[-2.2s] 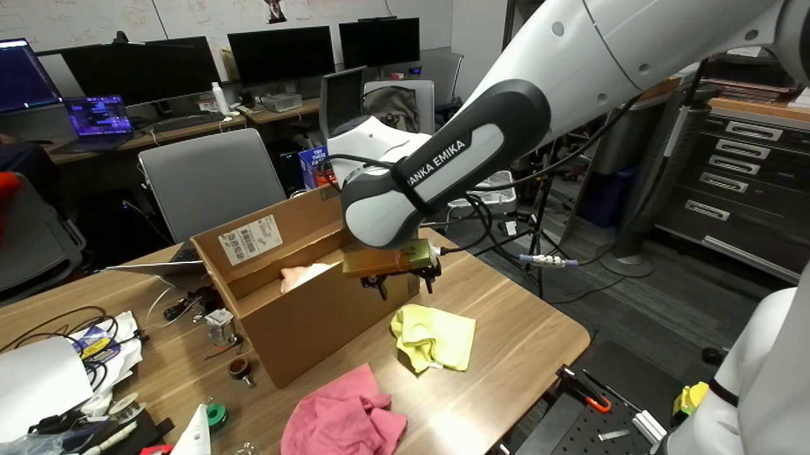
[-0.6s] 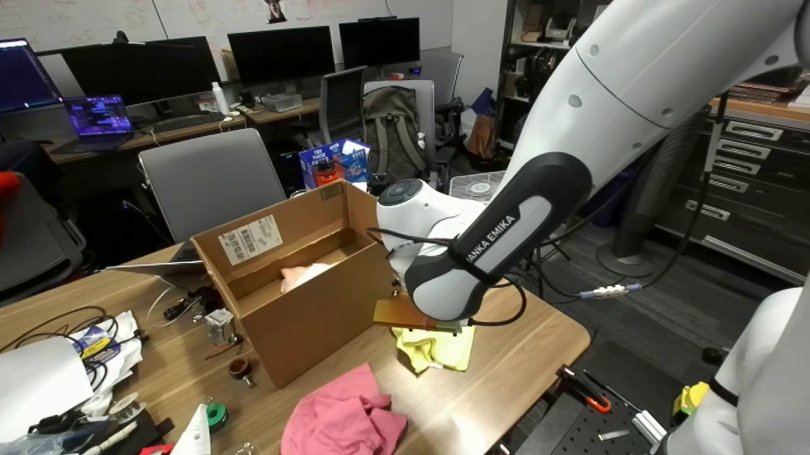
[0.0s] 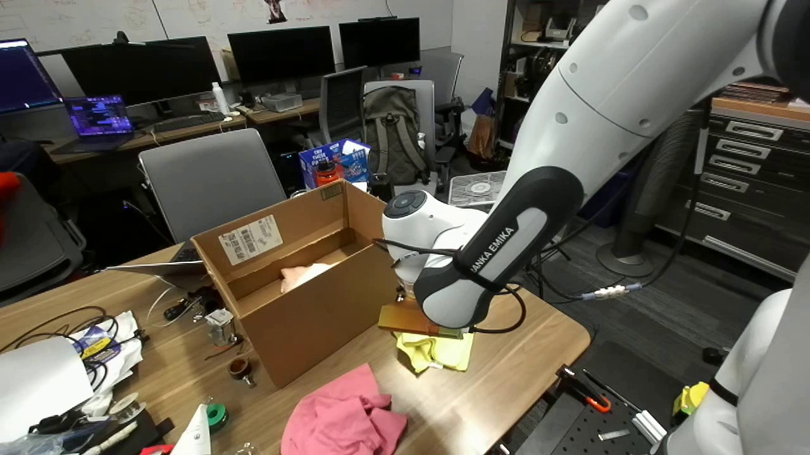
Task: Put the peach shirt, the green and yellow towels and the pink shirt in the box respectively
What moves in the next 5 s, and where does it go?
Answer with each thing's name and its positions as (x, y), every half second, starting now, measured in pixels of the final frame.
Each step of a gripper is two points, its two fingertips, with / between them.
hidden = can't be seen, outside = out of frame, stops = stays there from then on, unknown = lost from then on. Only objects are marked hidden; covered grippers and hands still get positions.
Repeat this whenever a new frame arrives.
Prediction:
gripper: (456, 334)/(417, 329) (451, 339)/(413, 333) (449, 334)/(413, 328) (443, 340)/(408, 335) (444, 343)/(410, 338) (449, 337)/(416, 332) (444, 338)/(411, 333) (440, 341)/(408, 336) (439, 341)/(407, 336) (429, 341)/(414, 338) (422, 340)/(418, 340)

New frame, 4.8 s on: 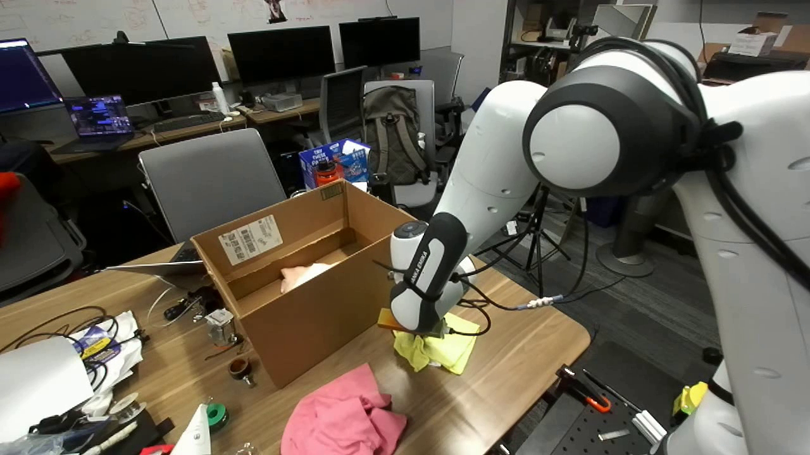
yellow towel: (435, 341) (431, 343) (428, 339) (427, 321) (423, 301) (399, 265) (370, 235) (334, 222) (311, 221) (305, 251) hidden
gripper: (422, 341)/(418, 340) (420, 338)/(416, 337) (419, 324)/(415, 323) (420, 295)/(416, 295) (414, 281)/(409, 281) (388, 237)/(383, 236) (357, 205)/(351, 205) (322, 195)/(316, 195) (297, 204)/(292, 205) (300, 200)/(291, 203) (311, 192)/(281, 203)

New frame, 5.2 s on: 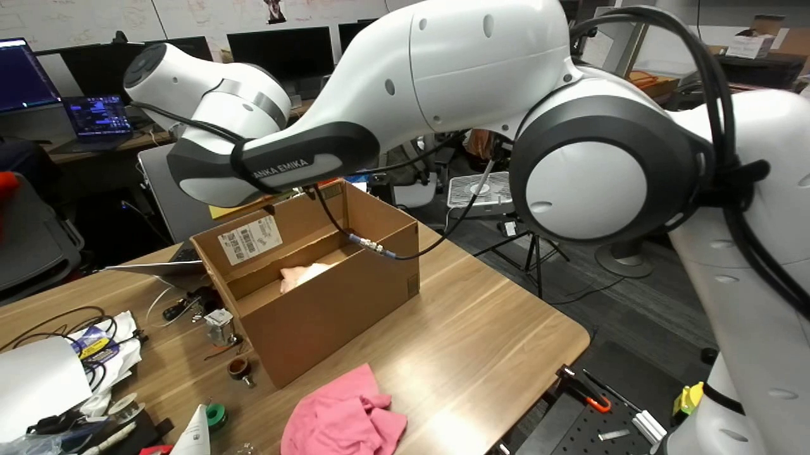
gripper: (313, 195)/(276, 209) (312, 219)/(272, 236) (333, 240)/(288, 260) (364, 286)/(317, 307) (386, 326)/(340, 349) (389, 359)/(343, 383) (376, 394)/(329, 422) (368, 430)/outside (367, 448)/outside (374, 442)/outside (379, 432)/outside

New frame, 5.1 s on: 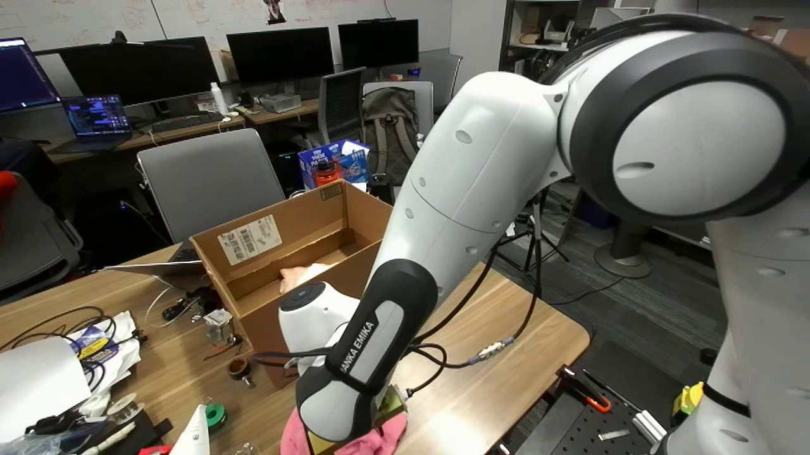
pink shirt: (343, 418) (343, 418) (343, 418) (343, 418) (343, 418) (343, 418) (344, 420) (347, 418) (348, 402) (355, 361) (346, 312)
gripper: (379, 432)/outside (374, 435)/outside (383, 434)/outside (388, 434)/outside (393, 428)/(355, 452) (395, 429)/(358, 452) (382, 435)/(365, 445) (379, 427)/(375, 429) (376, 386)/(373, 387) (368, 336)/(364, 337) (360, 280)/(356, 281)

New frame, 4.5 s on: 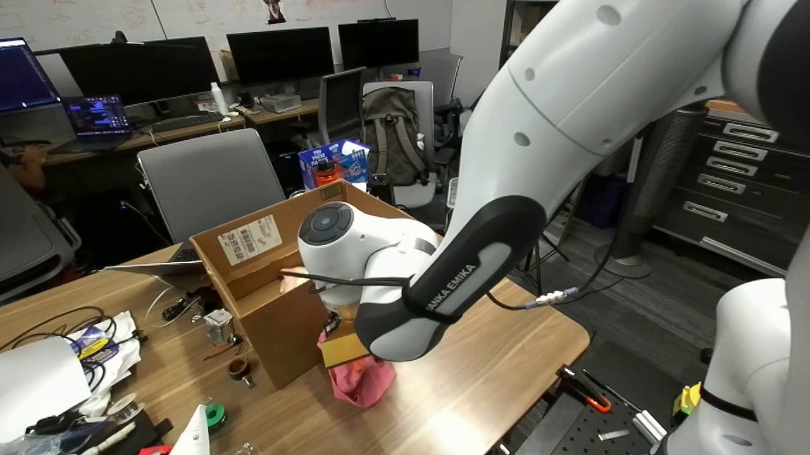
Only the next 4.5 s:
pink shirt: (356, 364) (346, 315) (329, 279) (308, 251) (297, 238) (302, 228) (302, 227) (306, 268) (308, 279) (308, 279)
gripper: (368, 340)/(364, 341) (361, 284)/(357, 285) (339, 235)/(334, 236) (315, 199)/(310, 200) (303, 189)/(299, 190) (306, 190)/(302, 192) (305, 187)/(301, 189) (316, 187)/(291, 201) (311, 202)/(269, 224) (333, 206)/(287, 231)

